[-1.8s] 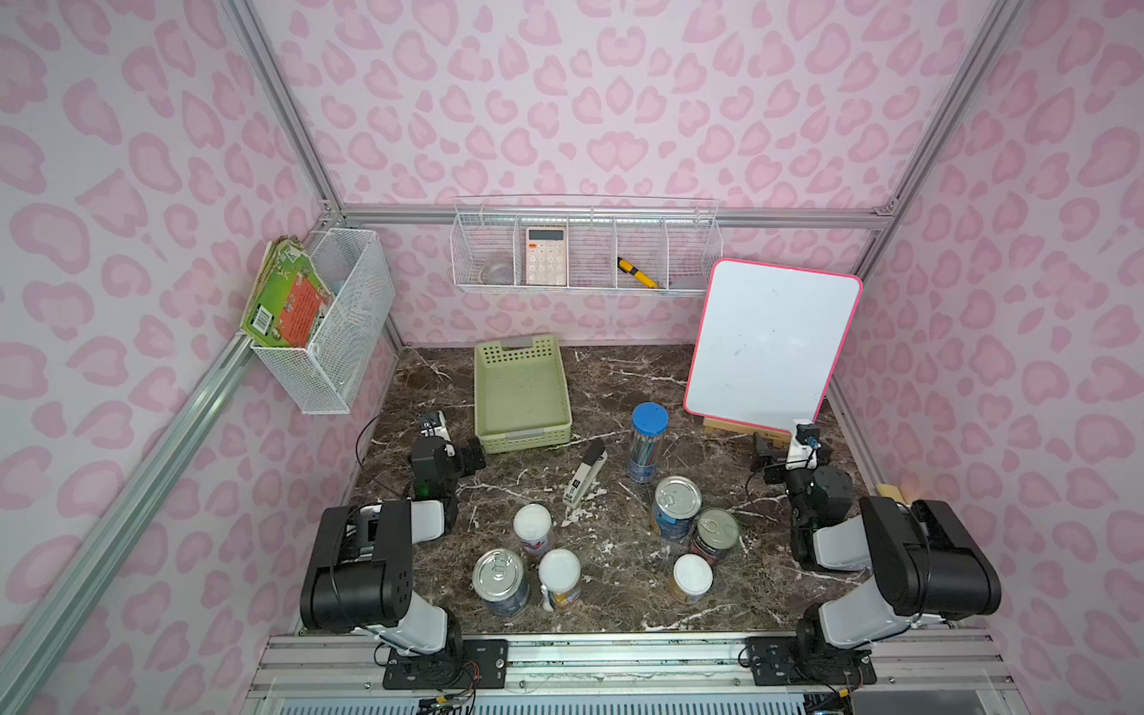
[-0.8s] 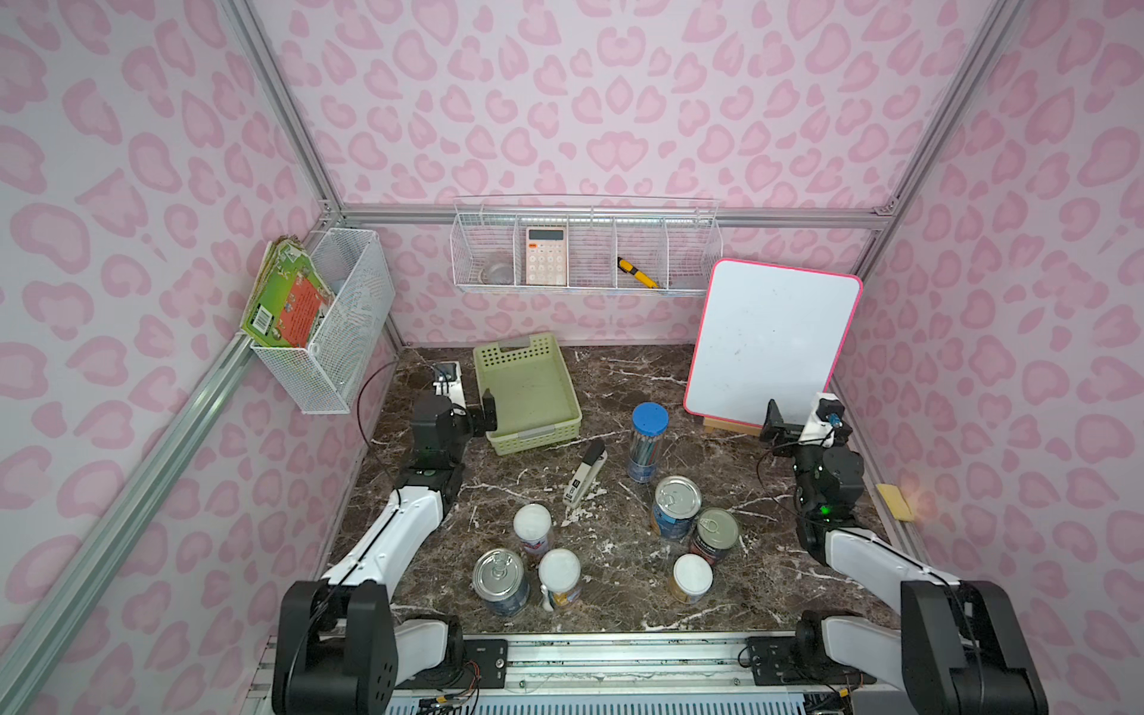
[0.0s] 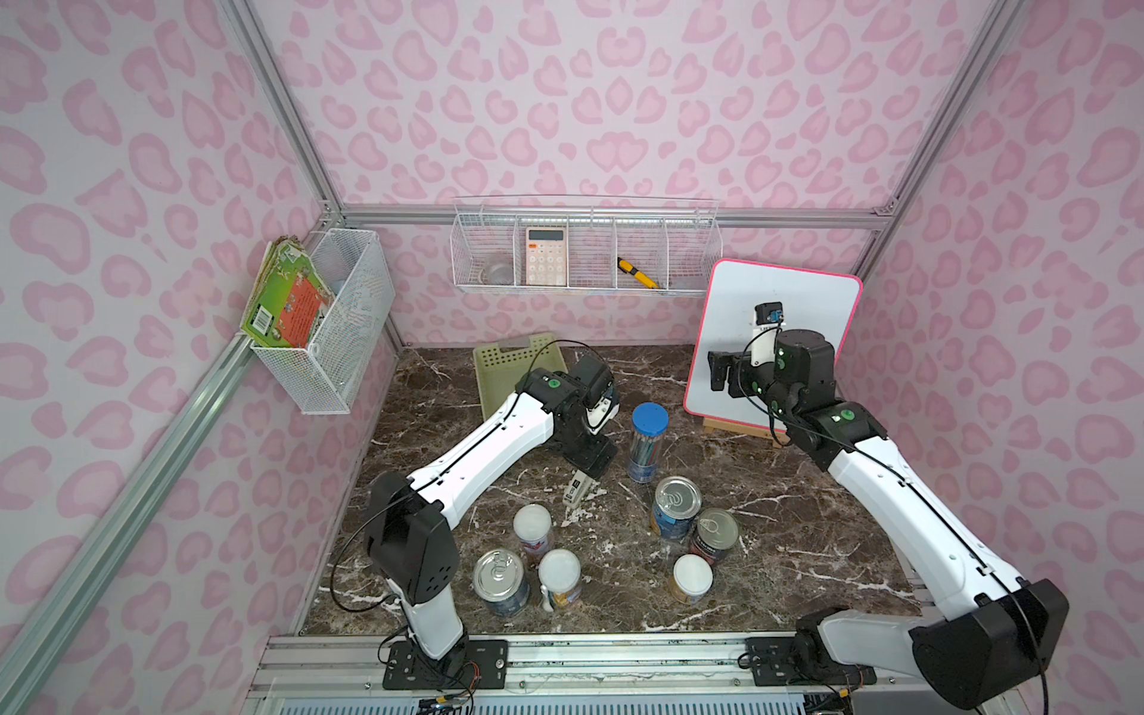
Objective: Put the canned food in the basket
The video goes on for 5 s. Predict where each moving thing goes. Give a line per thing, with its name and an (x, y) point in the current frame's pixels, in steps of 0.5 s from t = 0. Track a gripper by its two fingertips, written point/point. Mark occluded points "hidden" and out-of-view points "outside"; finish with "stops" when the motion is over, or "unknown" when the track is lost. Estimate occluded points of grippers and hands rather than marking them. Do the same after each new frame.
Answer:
grey and black stapler: (584, 472) (584, 472) (584, 470) (573, 444) (504, 411) (442, 398) (413, 415) (417, 424) (425, 431) stops
clear tube with blue lid: (647, 442) (647, 442) (647, 442) (647, 442) (649, 442) (695, 433) (806, 411) (829, 465) (834, 465) stops
robot's left gripper: (570, 450)/(604, 471) (571, 473)/(603, 487) (583, 485)/(591, 488) (574, 445)/(586, 449) (512, 401)/(526, 403) (408, 392)/(423, 387) (405, 419)/(417, 414) (411, 431)/(422, 426) (422, 435)/(433, 430) (422, 448)/(444, 438) (412, 418)/(448, 401)
robot's right gripper: (709, 355)/(759, 350) (672, 376)/(719, 363) (639, 388)/(680, 370) (627, 414)/(666, 395) (624, 432)/(661, 415) (649, 403)/(679, 391) (785, 391)/(825, 392) (813, 440)/(851, 447) (822, 442)/(859, 453) (819, 439)/(866, 452) (827, 420)/(881, 436)

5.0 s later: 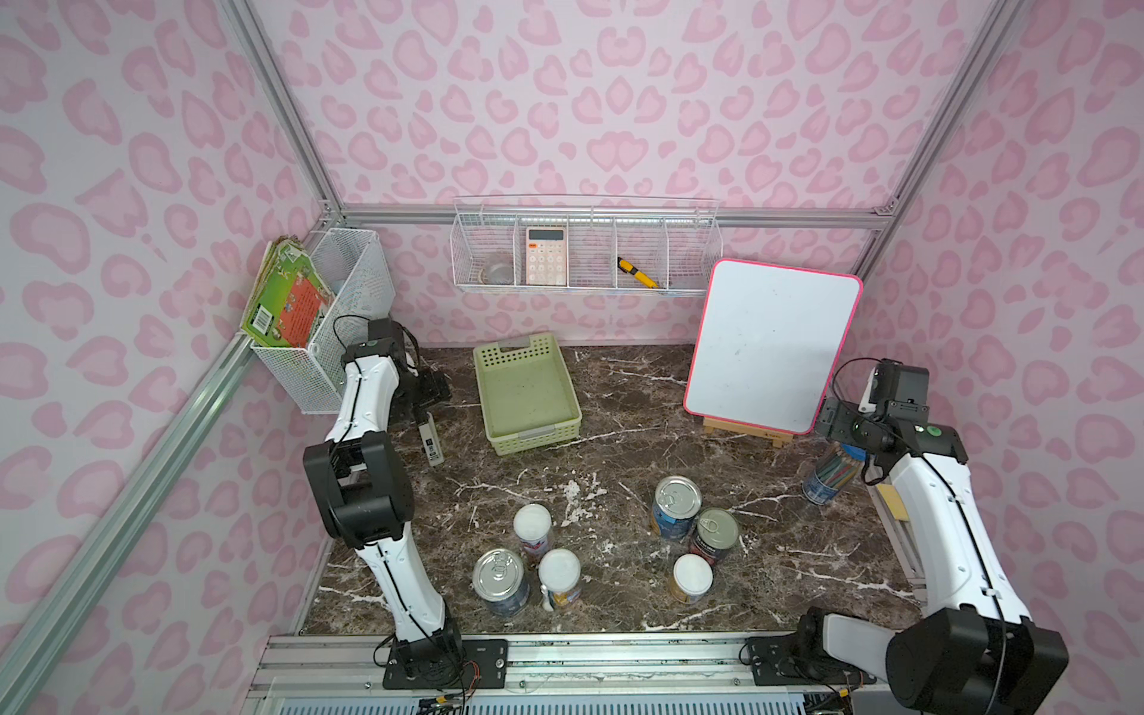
green plastic basket: (527, 395) (527, 395) (530, 395) (541, 399) (560, 407) (588, 431) (595, 449) stops
bright blue soup can: (676, 508) (676, 508) (676, 508) (676, 508) (676, 508) (676, 508) (676, 508) (676, 508) (676, 508) (676, 508) (675, 475)
robot's left gripper: (412, 415)/(449, 398) (456, 400)/(493, 389) (482, 412)/(496, 408) (498, 418)/(500, 417) (519, 421)/(522, 421) (546, 447)/(549, 447) (545, 473)/(570, 470) (525, 432)/(570, 428) (529, 450)/(570, 452) (518, 473)/(561, 476) (495, 502)/(538, 499)
robot's right gripper: (828, 417)/(883, 433) (777, 369)/(830, 372) (606, 392)/(640, 379) (570, 372)/(595, 365) (592, 407)/(607, 402) (618, 435)/(634, 429) (617, 447)/(639, 438) (632, 405)/(670, 392) (652, 484)/(691, 466) (654, 519)/(692, 498) (658, 502)/(691, 482)

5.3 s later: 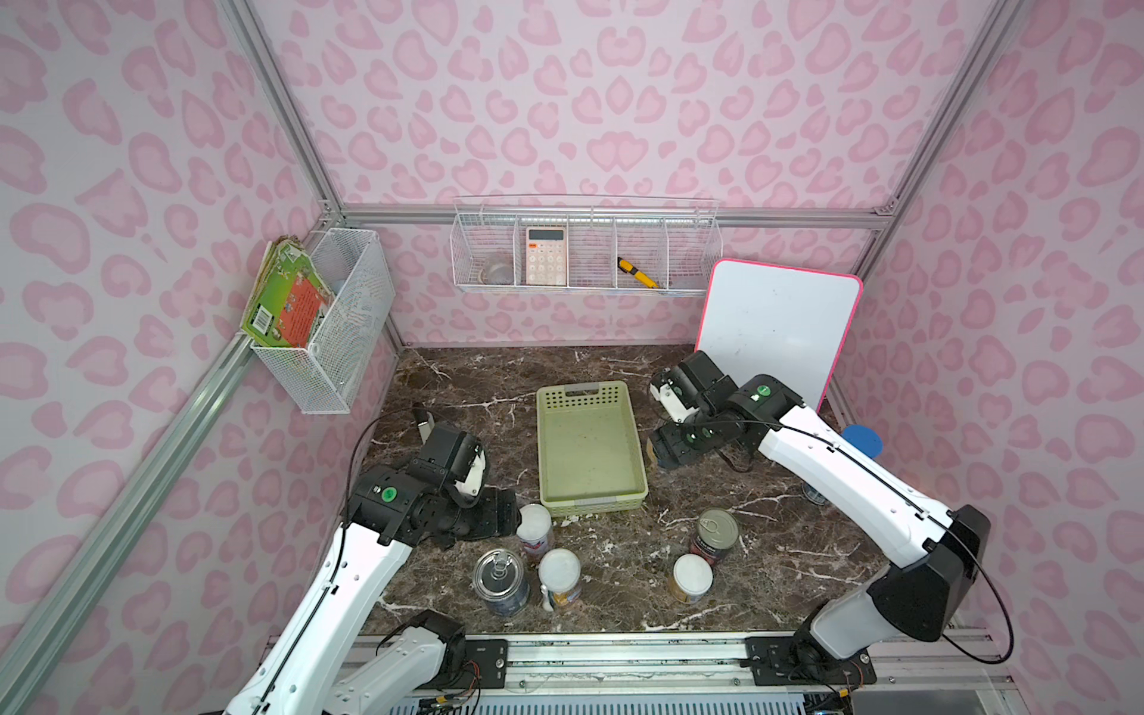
bright blue soup can: (674, 445) (615, 406) (619, 400) (626, 404) (629, 401) (622, 399) (611, 413) stops
dark blue soup can: (502, 583) (502, 583) (502, 583) (502, 583) (502, 583) (502, 583) (503, 586) (506, 588) (499, 559) (521, 484) (551, 426)
robot's left gripper: (475, 528)/(520, 520) (465, 564)/(514, 553) (463, 570)/(514, 559) (462, 571)/(515, 560) (463, 576)/(517, 564) (465, 583)/(519, 570) (472, 582)/(526, 569) (483, 590)/(529, 583) (475, 559)/(525, 552) (475, 474)/(527, 469) (547, 404)/(589, 402)
robot's right gripper: (656, 451)/(693, 431) (604, 414)/(636, 393) (593, 406)/(622, 391) (610, 413)/(639, 396) (613, 407)/(643, 391) (604, 394)/(637, 377) (609, 386)/(643, 369) (609, 392)/(641, 373) (614, 393)/(648, 374) (619, 386)/(653, 369) (634, 390)/(668, 374)

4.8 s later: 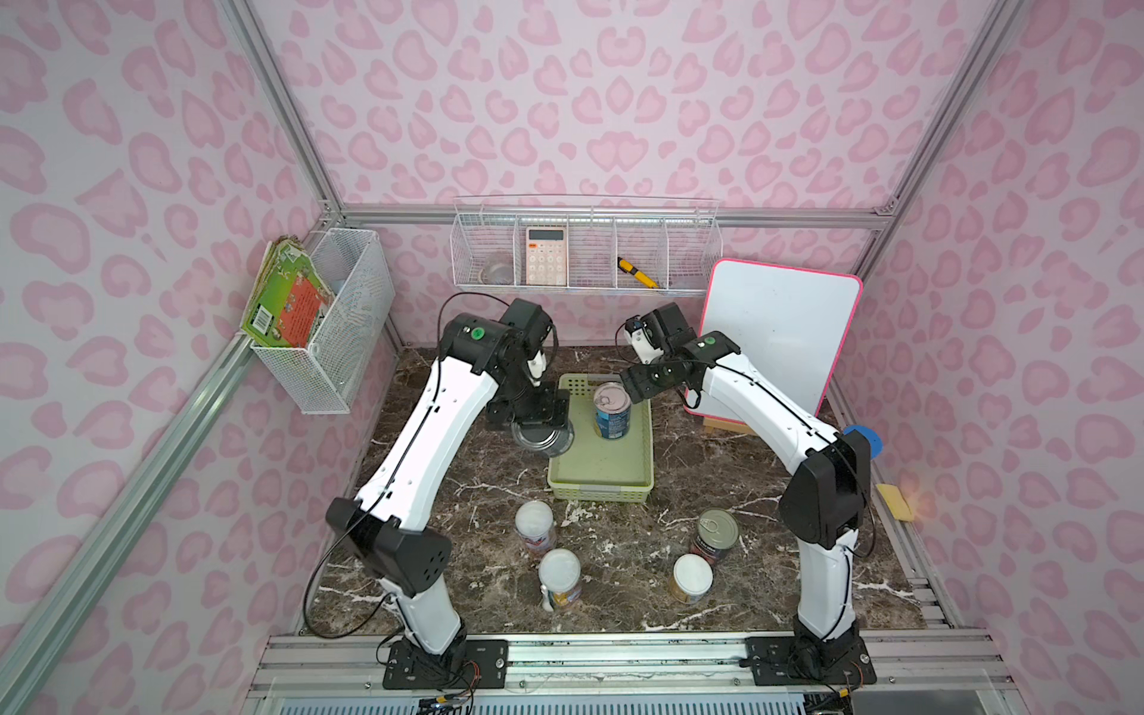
green plastic basket: (602, 438) (602, 436) (601, 434) (599, 434) (590, 431) (590, 431) (590, 431) (590, 429) (595, 418) stops
bright blue soup can: (611, 413) (614, 408) (613, 406) (613, 406) (613, 404) (613, 402) (613, 402) hidden (618, 388) stops
dark blue soup can: (543, 431) (562, 419) (565, 400) (574, 413) (572, 407) (576, 406) (576, 406) (576, 402) (581, 394) (583, 391) (587, 386)
robot's left gripper: (519, 427)/(565, 425) (557, 409)/(595, 407) (543, 401)/(583, 401) (552, 410)/(590, 411) (553, 403)/(589, 403) (555, 373)/(597, 371) (538, 366)/(576, 363) (541, 410)/(543, 409) (551, 436)/(552, 436) (554, 439)/(555, 439) (562, 442)/(563, 442)
robot's right gripper: (627, 387)/(661, 371) (629, 396)/(663, 380) (619, 401)/(652, 384) (618, 406)/(650, 389) (616, 417)/(647, 400) (610, 426)/(641, 408) (598, 425)/(611, 415) (563, 427)/(565, 427) (583, 416)/(584, 415) (586, 416)/(587, 416) (578, 409)/(579, 408)

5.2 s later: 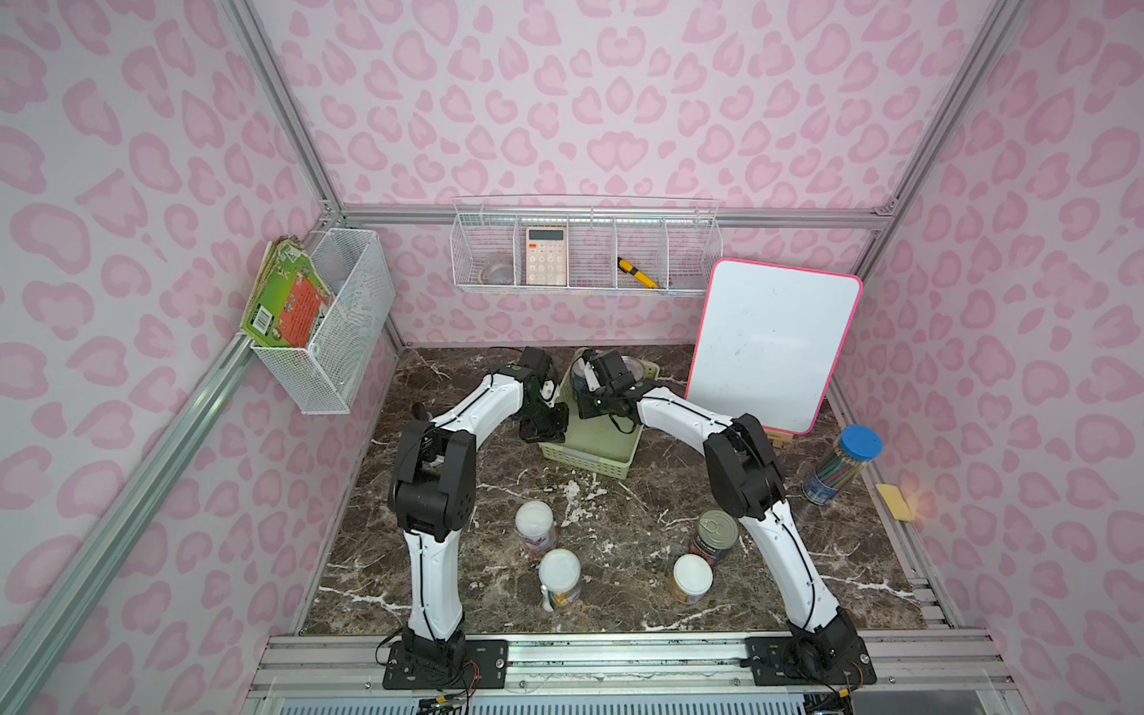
pink can with white lid: (536, 526) (536, 526) (536, 526) (536, 526) (536, 526) (536, 526) (536, 526) (536, 526) (533, 526) (527, 503) (529, 448)
dark red tomato can: (715, 534) (715, 534) (715, 534) (715, 534) (715, 534) (715, 534) (713, 531) (713, 527) (710, 522) (702, 497) (673, 446)
robot's left gripper: (563, 442)/(564, 442) (566, 456)/(567, 455) (572, 466)/(573, 465) (546, 423)/(572, 421) (510, 496)/(543, 493) (506, 510)/(540, 506) (508, 515)/(544, 511) (516, 518)/(554, 518) (520, 529)/(550, 531) (516, 511)/(549, 515) (509, 446)/(544, 452)
robot's right gripper: (582, 400)/(583, 400) (585, 409)/(587, 409) (586, 410)/(588, 409) (642, 450)/(677, 439) (690, 505)/(735, 497) (693, 552)/(735, 545) (696, 537)/(733, 532) (694, 535)/(730, 529) (689, 528)/(724, 522) (685, 507)/(721, 500) (653, 445)/(688, 433)

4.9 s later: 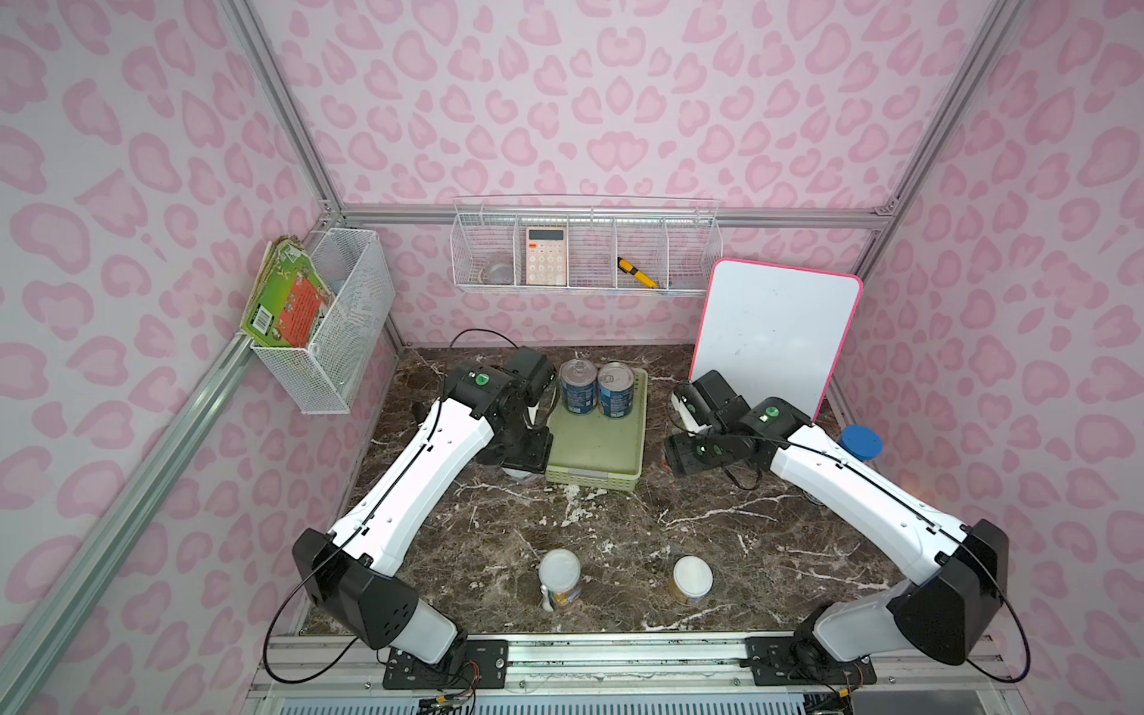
pink can with white lid: (520, 459) (560, 404) (563, 412) (565, 418) (568, 418) stops
dark red tomato can: (686, 454) (622, 418) stops
robot's left gripper: (506, 460)/(541, 465) (545, 399)/(576, 406) (552, 405)/(580, 411) (553, 412)/(580, 417) (555, 412)/(582, 417) (551, 403)/(592, 410) (538, 376)/(583, 381) (531, 470)/(578, 483) (542, 538)/(590, 554) (537, 566)/(586, 582) (542, 579)/(577, 589)
robot's right gripper: (666, 458)/(701, 448) (611, 423)/(641, 409) (608, 425)/(635, 411) (608, 431)/(635, 417) (608, 429)/(635, 416) (610, 425)/(639, 411) (609, 406)/(646, 390) (632, 447)/(672, 428) (657, 548)/(697, 530) (663, 574)/(704, 557) (667, 589)/(705, 573)

